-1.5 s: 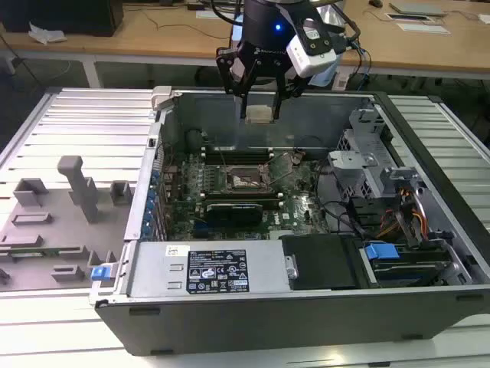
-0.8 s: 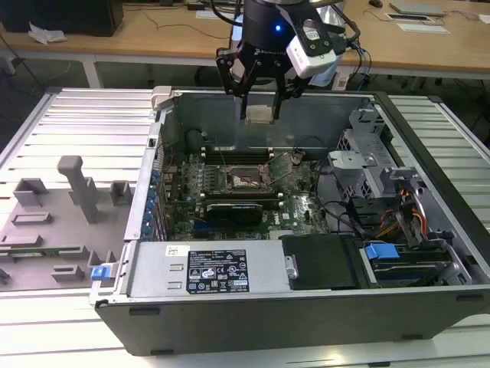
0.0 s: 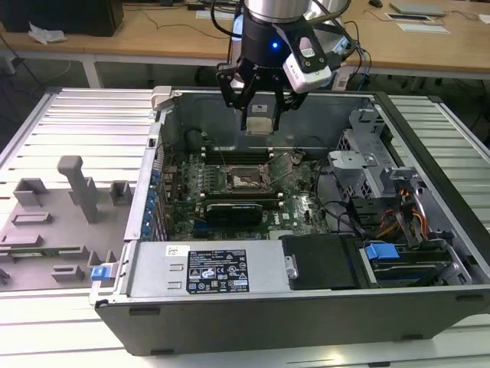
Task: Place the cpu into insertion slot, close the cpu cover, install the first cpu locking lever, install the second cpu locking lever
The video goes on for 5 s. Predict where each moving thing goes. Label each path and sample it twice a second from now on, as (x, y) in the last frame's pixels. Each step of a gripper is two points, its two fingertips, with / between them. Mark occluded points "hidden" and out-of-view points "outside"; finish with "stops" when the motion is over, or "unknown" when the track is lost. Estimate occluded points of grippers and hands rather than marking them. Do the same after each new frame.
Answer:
square silver cpu: (260, 126) (259, 129) (258, 132) (258, 135) (258, 138) (258, 141) (258, 144) (258, 146) (259, 147) stops
gripper: (272, 128)/(245, 127) (272, 131)/(245, 130) (271, 133)/(245, 133) (270, 139)/(245, 138) (270, 143)/(245, 141) (271, 146)/(246, 142) (271, 148)/(247, 143) (271, 150)/(248, 143) (271, 152)/(249, 143) (271, 154)/(251, 144) (271, 156)/(252, 144)

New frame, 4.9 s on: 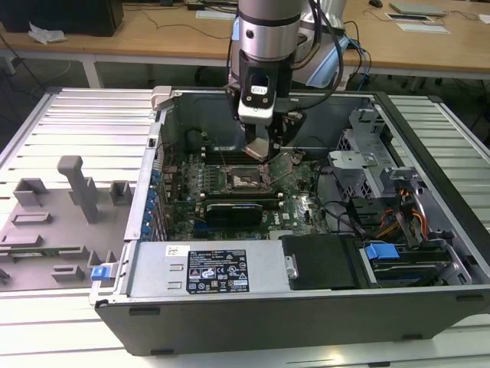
square silver cpu: (260, 149) (259, 151) (259, 152) (259, 153) (258, 154) (258, 155) (259, 156) (259, 156) (258, 156) (257, 157) (255, 160)
gripper: (271, 156)/(252, 144) (270, 158)/(254, 145) (270, 160)/(255, 145) (269, 161)/(256, 146) (268, 162)/(258, 147) (266, 164)/(259, 148) (265, 165)/(260, 149) (264, 166)/(261, 149) (263, 165)/(260, 149) (260, 169)/(257, 153) (259, 171)/(256, 155)

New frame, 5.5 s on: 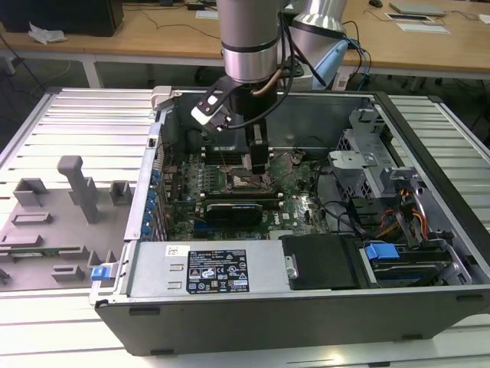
square silver cpu: (254, 163) (254, 164) (253, 166) (251, 168) (250, 169) (249, 170) (248, 171) (247, 173) (245, 174) stops
gripper: (258, 172)/(256, 156) (257, 174)/(256, 158) (256, 176)/(254, 160) (255, 176)/(253, 161) (254, 177)/(252, 162) (252, 178)/(251, 163) (251, 180)/(249, 165) (249, 181)/(248, 165) (247, 183)/(246, 168) stops

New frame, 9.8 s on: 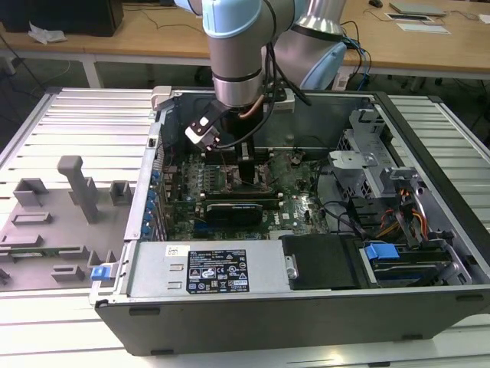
gripper: (248, 184)/(246, 166) (248, 182)/(247, 164) (248, 182)/(247, 165) (248, 178)/(247, 171) (248, 174)/(248, 174) (245, 174)/(245, 174) (243, 174)/(243, 174) (246, 174)/(246, 174) (247, 170)/(247, 170) (247, 161)/(247, 161) (248, 160)/(248, 160)

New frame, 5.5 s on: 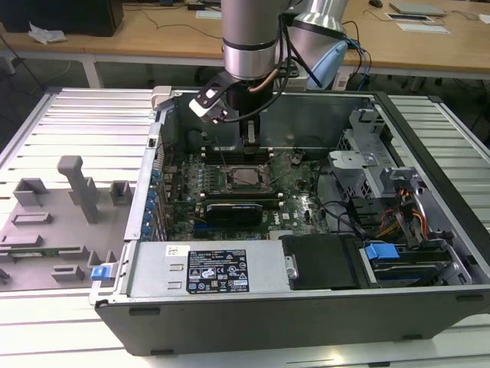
gripper: (249, 160)/(249, 160) (249, 160)/(249, 160) (249, 160)/(249, 160) (249, 160)/(249, 160) (249, 157)/(249, 157) (251, 157)/(251, 157) (260, 157)/(260, 157) (270, 157)/(270, 157) (273, 155)/(273, 155) (277, 155)/(276, 155) (289, 155)/(289, 155)

